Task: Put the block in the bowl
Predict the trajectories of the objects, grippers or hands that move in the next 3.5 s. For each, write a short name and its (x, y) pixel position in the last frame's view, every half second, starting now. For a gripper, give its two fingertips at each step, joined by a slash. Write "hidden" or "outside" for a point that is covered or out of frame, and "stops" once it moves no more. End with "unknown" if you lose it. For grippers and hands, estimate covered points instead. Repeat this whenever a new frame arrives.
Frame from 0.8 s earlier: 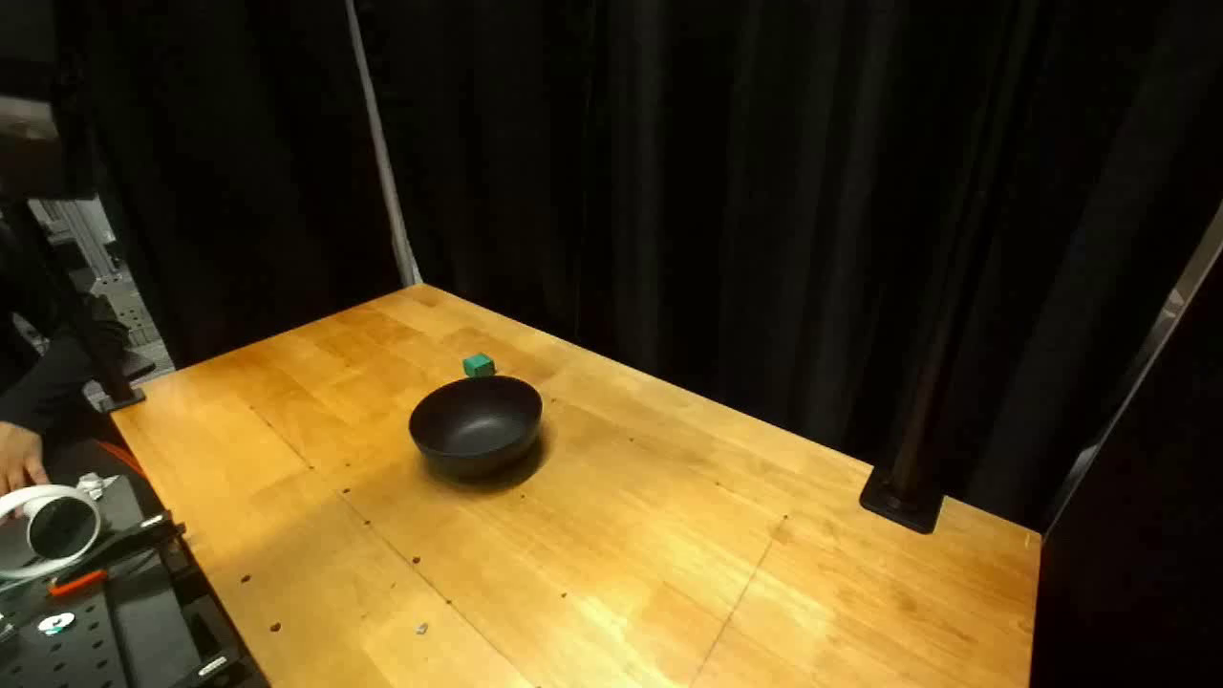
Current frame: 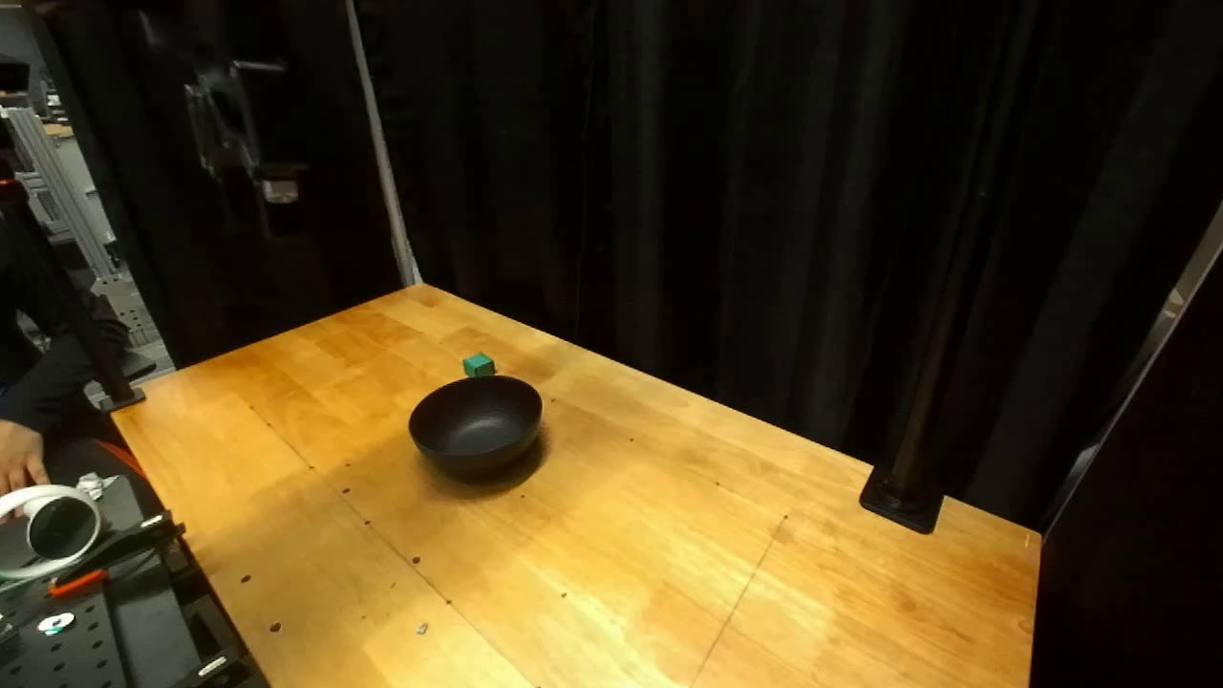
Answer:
green block: (478, 367) (478, 367) (478, 367) (478, 367) (478, 367) (491, 364) (511, 348) (496, 405)
gripper: (286, 236)/(250, 229) (398, 305)/(350, 296) (442, 348)/(397, 340) (485, 358)/(445, 355) (502, 377)/(469, 374) (505, 375)/(486, 373) (529, 357)/(509, 357) (510, 374)/(488, 369)

